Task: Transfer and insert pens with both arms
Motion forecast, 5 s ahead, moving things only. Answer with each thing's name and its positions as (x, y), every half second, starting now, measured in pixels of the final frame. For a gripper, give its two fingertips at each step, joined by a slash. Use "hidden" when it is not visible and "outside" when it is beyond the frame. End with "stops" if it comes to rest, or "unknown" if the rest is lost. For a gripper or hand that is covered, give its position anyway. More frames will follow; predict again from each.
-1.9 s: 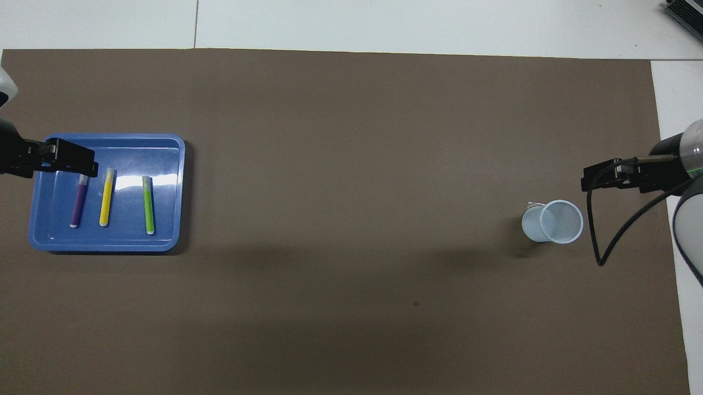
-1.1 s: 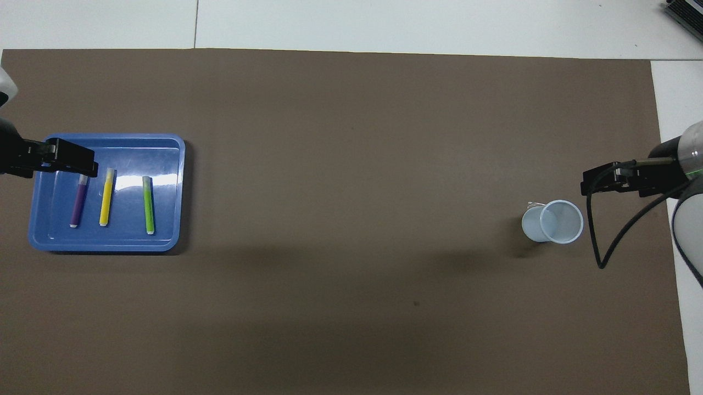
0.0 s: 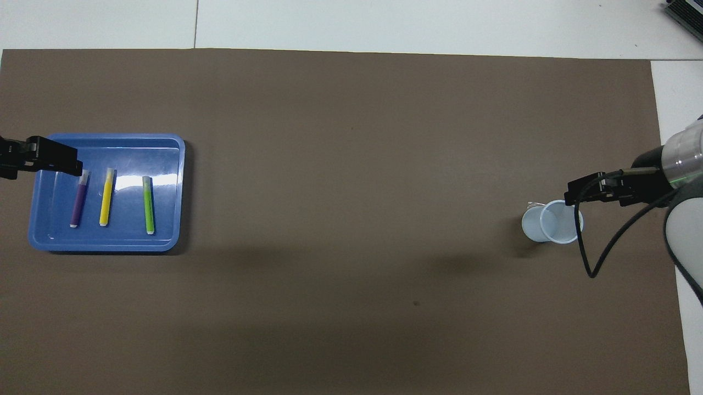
green pen: (148, 205) (148, 205) (148, 205) (148, 205) (148, 205) (148, 205) (148, 205) (148, 205) (149, 205) (149, 205) (132, 195)
robot's left gripper: (75, 168)/(14, 172) (77, 171)/(16, 175) (83, 188)/(26, 193) (110, 198)/(59, 202) (127, 200)/(82, 205) (148, 195)/(108, 200) (163, 194)/(126, 199) (165, 199)/(135, 202) (156, 201)/(146, 202) (155, 200)/(146, 201) (139, 189)/(129, 191)
robot's right gripper: (623, 199)/(571, 198) (597, 199)/(548, 199) (537, 201)/(491, 197) (507, 211)/(464, 206) (501, 219)/(457, 213) (487, 225)/(443, 221) (483, 222)/(439, 219) (481, 225)/(437, 223) stops

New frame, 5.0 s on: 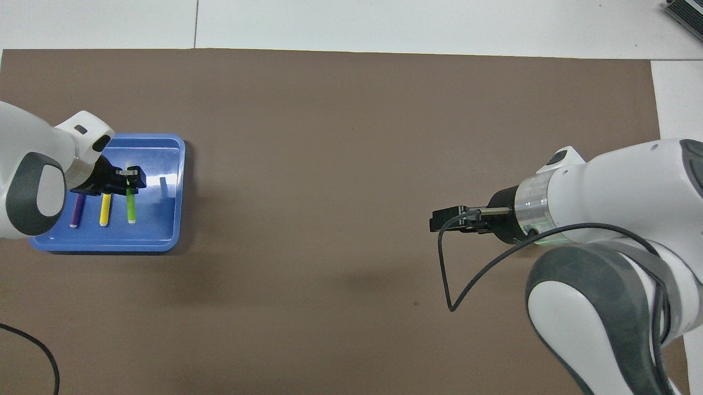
green pen: (131, 194) (154, 190) (194, 185) (225, 194) (239, 200) (259, 211) (259, 222) stops
robot's left gripper: (137, 188)/(128, 190) (158, 178)/(149, 184) (199, 177)/(194, 187) (227, 187)/(226, 199) (256, 200)/(257, 212) (261, 204)/(262, 216) (260, 215)/(260, 228) stops
robot's right gripper: (478, 227)/(434, 225) (477, 228)/(433, 226) (463, 224)/(421, 219) (428, 205)/(393, 185) (360, 211)/(325, 185) (316, 216)/(278, 192) (299, 213)/(262, 191) (284, 224)/(248, 206) (281, 226)/(249, 211) (276, 224)/(253, 213) (268, 220)/(260, 216)

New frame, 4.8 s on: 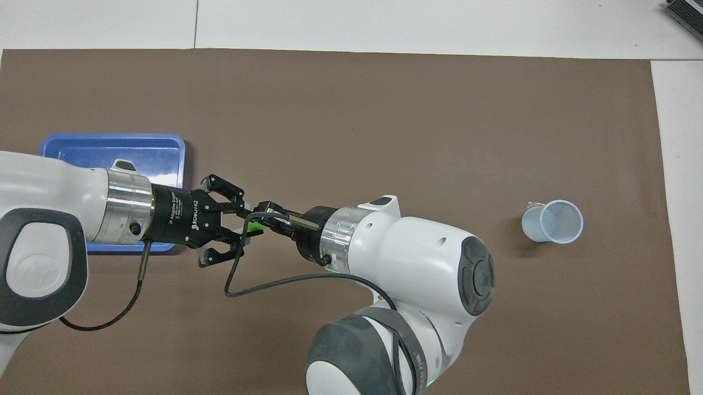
green pen: (259, 225) (259, 227) (264, 227) (337, 217) (441, 219) hidden hidden hidden hidden (552, 216) hidden
robot's left gripper: (260, 218)/(260, 231) (260, 220)/(260, 233) (258, 213)/(258, 242) (256, 217)/(256, 241) (238, 227)/(230, 248) (181, 238)/(177, 245) (146, 219)/(119, 257) (118, 220)/(74, 241) (96, 210)/(48, 209) (88, 212)/(40, 205) (79, 214)/(34, 210)
robot's right gripper: (273, 223)/(255, 214) (268, 221)/(260, 217) (271, 220)/(263, 216) (338, 207)/(330, 205) (455, 208)/(447, 210) (559, 201)/(552, 207) (571, 193)/(564, 199) (567, 203)/(560, 209) (565, 214)/(559, 219) (579, 203)/(555, 223) (570, 201)/(544, 223)

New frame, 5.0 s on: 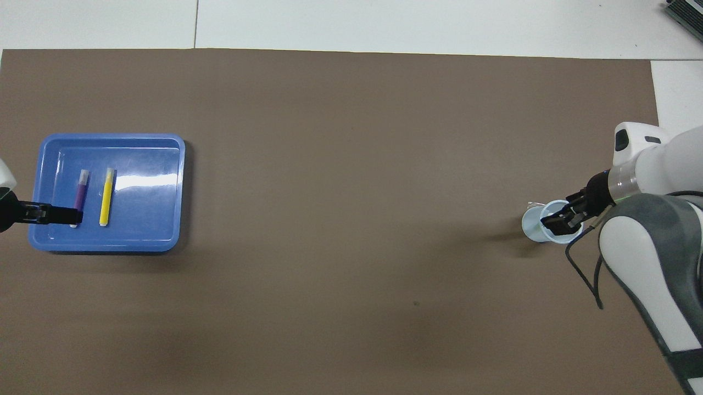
yellow pen: (107, 198) (107, 198) (107, 198) (107, 198) (107, 198) (109, 198) (110, 198) (109, 195) (119, 200) (147, 201) (174, 191)
robot's left gripper: (81, 213)/(36, 209) (101, 205)/(60, 202) (115, 201)/(76, 198) (122, 200)/(88, 198) (126, 199)/(94, 197) (115, 197)/(106, 196) (114, 197)/(107, 196) (114, 195)/(107, 195) (123, 195)/(116, 198) (152, 194)/(146, 201) (183, 185)/(181, 194)
robot's right gripper: (569, 202)/(543, 224) (574, 215)/(533, 228) (516, 231)/(471, 224) (472, 224)/(432, 202) (437, 225)/(401, 203) (437, 226)/(401, 204) (437, 227)/(401, 203) (437, 227)/(401, 203) (437, 227)/(401, 203) (437, 227)/(401, 203) (432, 231)/(394, 209)

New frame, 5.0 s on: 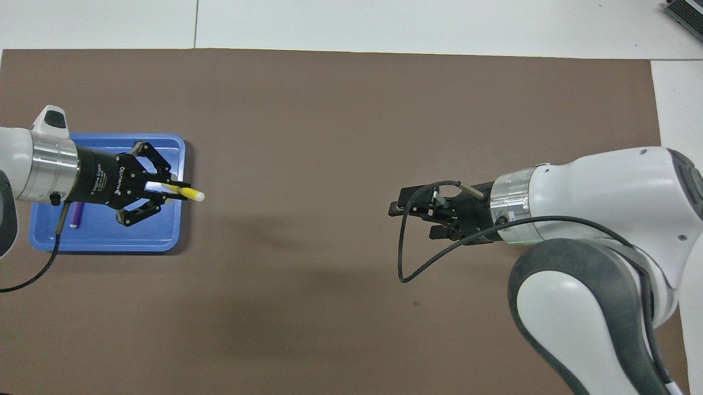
yellow pen: (176, 190) (207, 196) (228, 206) (247, 215) (242, 220) (242, 221) (242, 223) (245, 225) (248, 228) (250, 229) (278, 223)
robot's left gripper: (186, 185)/(183, 194) (220, 191)/(220, 201) (235, 201)/(236, 211) (250, 209)/(251, 219) (251, 212)/(252, 222) (252, 213)/(253, 223) (251, 216)/(253, 225) (252, 218)/(253, 228) (252, 221)/(253, 231) stops
robot's right gripper: (430, 232)/(392, 211) (408, 222)/(371, 200) (343, 220)/(307, 199) (297, 210)/(259, 188) (276, 213)/(240, 195) (268, 224)/(236, 210) (264, 220)/(242, 210) (264, 221)/(249, 215) (265, 225)/(251, 219) (266, 224)/(257, 220) (274, 223)/(265, 219)

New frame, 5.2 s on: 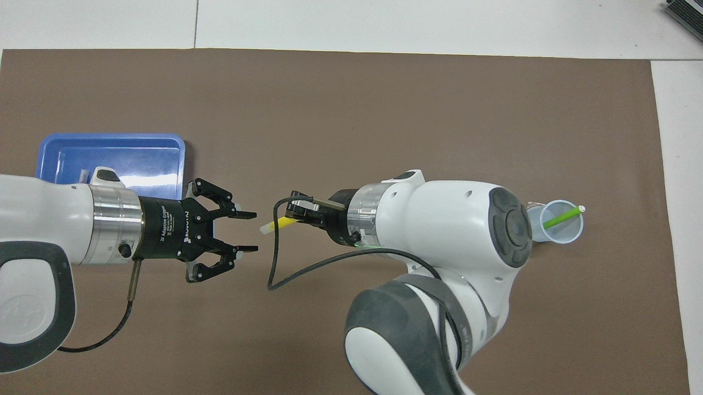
yellow pen: (288, 221) (386, 224) (502, 226) (558, 219) (566, 217) (561, 216) (557, 212) hidden hidden hidden hidden
robot's left gripper: (251, 216)/(253, 244) (240, 204)/(235, 260) (196, 227)/(165, 265) (153, 241)/(110, 250) (101, 245)/(54, 239) (78, 241)/(30, 233) (73, 227)/(30, 219) (85, 208)/(44, 201) (95, 206)/(57, 195) (97, 208)/(62, 200) (95, 207)/(65, 200)
robot's right gripper: (298, 215)/(289, 212) (394, 213)/(385, 212) (509, 214)/(502, 218) (561, 204)/(555, 210) (571, 201)/(566, 208) (565, 207)/(559, 214) (570, 203)/(555, 220) (545, 201)/(529, 216) (497, 210)/(478, 217) (463, 217)/(443, 218) (444, 214)/(425, 211)

